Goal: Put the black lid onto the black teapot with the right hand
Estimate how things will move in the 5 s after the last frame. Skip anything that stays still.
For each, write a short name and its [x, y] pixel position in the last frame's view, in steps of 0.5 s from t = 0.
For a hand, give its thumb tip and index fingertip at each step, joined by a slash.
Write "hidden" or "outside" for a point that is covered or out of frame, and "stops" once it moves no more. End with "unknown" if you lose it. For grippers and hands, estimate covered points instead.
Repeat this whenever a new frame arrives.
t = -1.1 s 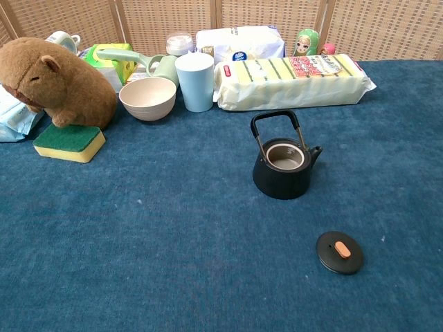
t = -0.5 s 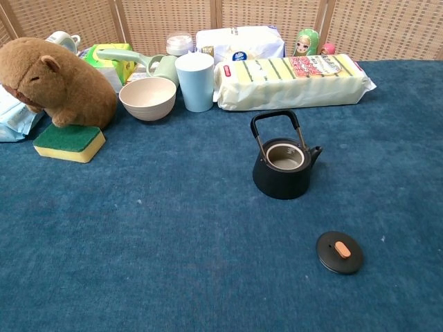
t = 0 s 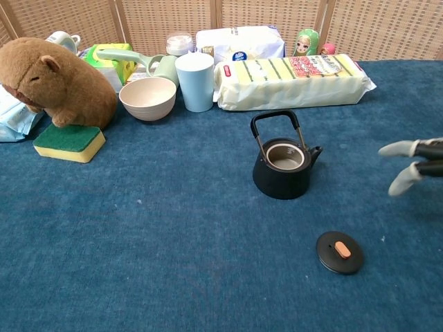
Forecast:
black lid with orange knob: [339, 252] [339, 252] [339, 252] [339, 252] [340, 253] [342, 253] [342, 253] [342, 253] [348, 261] [358, 250] [355, 222]
right robot hand: [442, 253]/[392, 192] [425, 278]/[357, 221] [404, 275]/[341, 224] [402, 279]/[340, 229] [394, 280]/[333, 229] [384, 278]/[324, 227] [376, 275]/[318, 226] [375, 275]/[320, 228] [374, 276]/[330, 237] [384, 264]/[342, 224] [380, 237]/[341, 196]

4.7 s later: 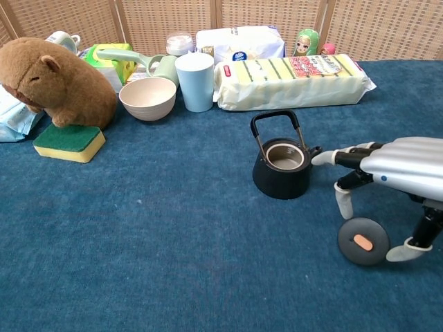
black lid with orange knob: [363, 241] [350, 209] [329, 170] [309, 141] [303, 143] [296, 146] [287, 151] stops
right robot hand: [389, 257]/[347, 216] [375, 224]/[337, 183] [348, 182]/[320, 147] [323, 151]/[304, 121] [315, 152]/[298, 124] [310, 155]/[293, 127] [314, 156]/[290, 121] [310, 133]/[285, 79] [298, 131]/[278, 77] [298, 135]/[280, 84] [295, 136]/[276, 84]

